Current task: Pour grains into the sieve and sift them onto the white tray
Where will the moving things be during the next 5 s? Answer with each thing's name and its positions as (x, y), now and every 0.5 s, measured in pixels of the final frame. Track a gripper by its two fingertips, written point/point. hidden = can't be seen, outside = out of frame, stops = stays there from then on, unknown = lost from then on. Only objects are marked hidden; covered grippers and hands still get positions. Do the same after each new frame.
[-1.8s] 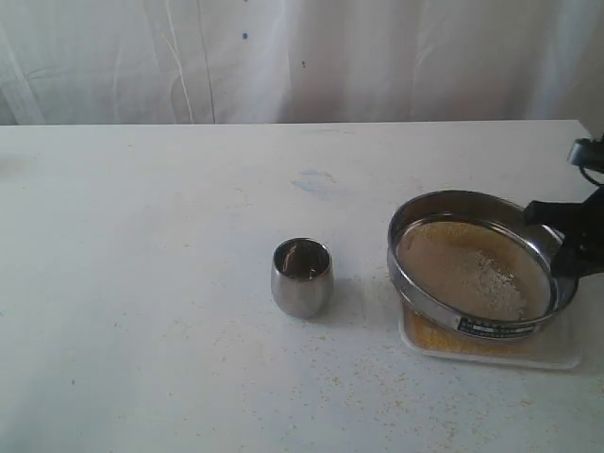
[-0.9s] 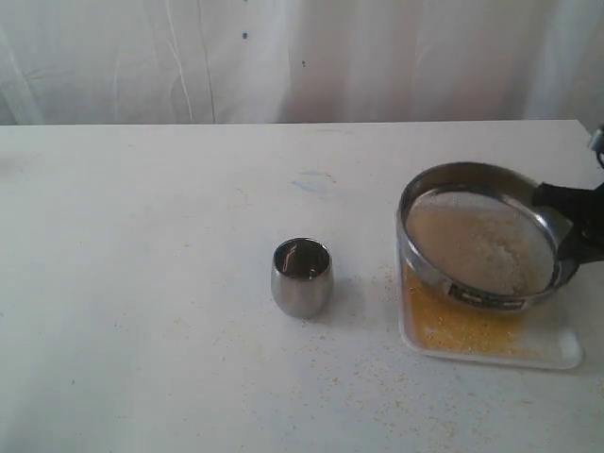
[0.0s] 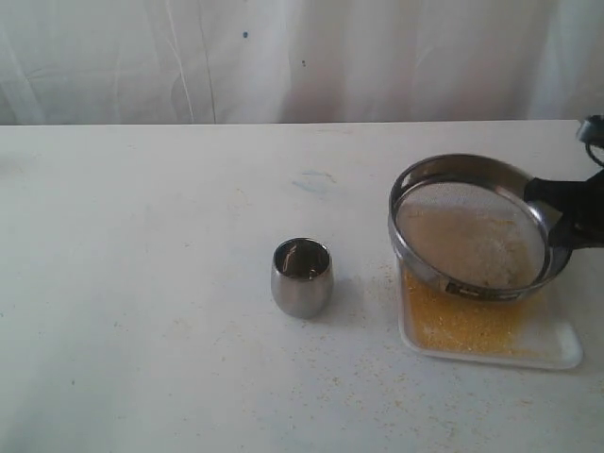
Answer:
round metal sieve: (480, 227) (485, 223) (512, 217) (532, 208) (485, 244) (491, 231) (498, 218) (492, 249) (482, 219) (485, 211) (492, 195)
robot's right gripper: (555, 244)/(559, 246) (559, 240)/(563, 241) outside outside (562, 256)/(566, 258) (572, 250)/(576, 251) (569, 242)/(573, 243) (567, 262)/(571, 263) (562, 227)/(566, 228) (571, 210)/(575, 211) (569, 204)/(573, 205)

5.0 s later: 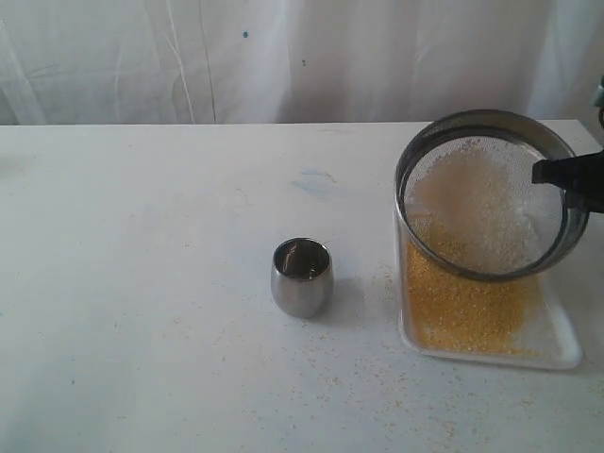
round metal sieve: (492, 195) (494, 238) (500, 224) (496, 238) (491, 254) stops
robot's right gripper: (569, 204)/(573, 205) (573, 244)/(577, 245) (574, 236)/(578, 237) (573, 238)/(577, 238) (549, 263)/(575, 270) (550, 216)/(598, 228) outside outside outside outside outside

